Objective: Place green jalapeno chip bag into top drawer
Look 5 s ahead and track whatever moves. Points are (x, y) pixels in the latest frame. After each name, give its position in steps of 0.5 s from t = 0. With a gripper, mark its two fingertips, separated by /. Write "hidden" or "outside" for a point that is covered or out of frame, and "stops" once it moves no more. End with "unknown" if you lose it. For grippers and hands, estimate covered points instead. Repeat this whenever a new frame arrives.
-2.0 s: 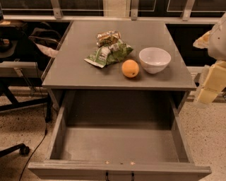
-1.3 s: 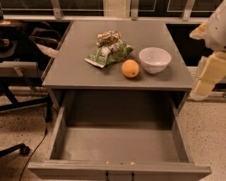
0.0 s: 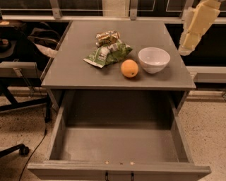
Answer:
robot gripper with yellow fingers: (184, 54)/(171, 0) (181, 51)/(168, 0) (169, 42)/(158, 0) (151, 33)/(142, 0) (134, 30)/(126, 0) (127, 36)/(119, 0) (124, 44)/(114, 1) (121, 45)/(113, 3) (115, 44)/(108, 4) (110, 45)/(103, 6) (107, 50)/(101, 13)

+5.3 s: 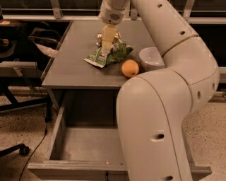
green jalapeno chip bag: (109, 54) (109, 54) (109, 54) (109, 52) (108, 50) (108, 50) (106, 45) (107, 43) (110, 48) (115, 57) (121, 67)
robot gripper with yellow fingers: (105, 53)/(100, 17) (109, 57)/(104, 24) (111, 61)/(107, 29) (110, 56)/(107, 36) (109, 51)/(107, 43) (109, 50)/(107, 45) (107, 44)/(105, 40) (108, 40)/(106, 36) (113, 45)/(109, 40) (119, 54)/(114, 49) (126, 63)/(120, 58)

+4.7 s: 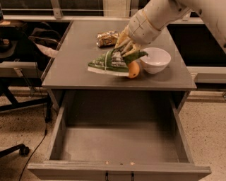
green jalapeno chip bag: (117, 61) (122, 70) (126, 77) (125, 84) (124, 89) (126, 94) (128, 99) (128, 99) (127, 99) (127, 104) (128, 108)
robot gripper with yellow fingers: (121, 57)/(117, 52) (127, 66)/(122, 61) (132, 74)/(126, 68) (131, 81)/(125, 74) (130, 87)/(124, 80) (130, 92)/(125, 86) (131, 97)/(126, 92) (131, 97)/(126, 92) (130, 98)/(125, 93) (130, 104)/(126, 99) (130, 112)/(126, 106)

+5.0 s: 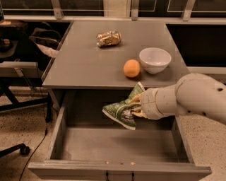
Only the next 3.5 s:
green jalapeno chip bag: (128, 108) (125, 116) (123, 122) (123, 125) (124, 129) (124, 129) (124, 129) (122, 131)
robot gripper with yellow fingers: (130, 112)/(126, 106) (129, 116)/(126, 111) (128, 121)/(126, 115) (128, 124)/(125, 118) (128, 126)/(125, 121) (128, 126)/(125, 121) (128, 126)/(125, 121) (132, 142)/(127, 106)

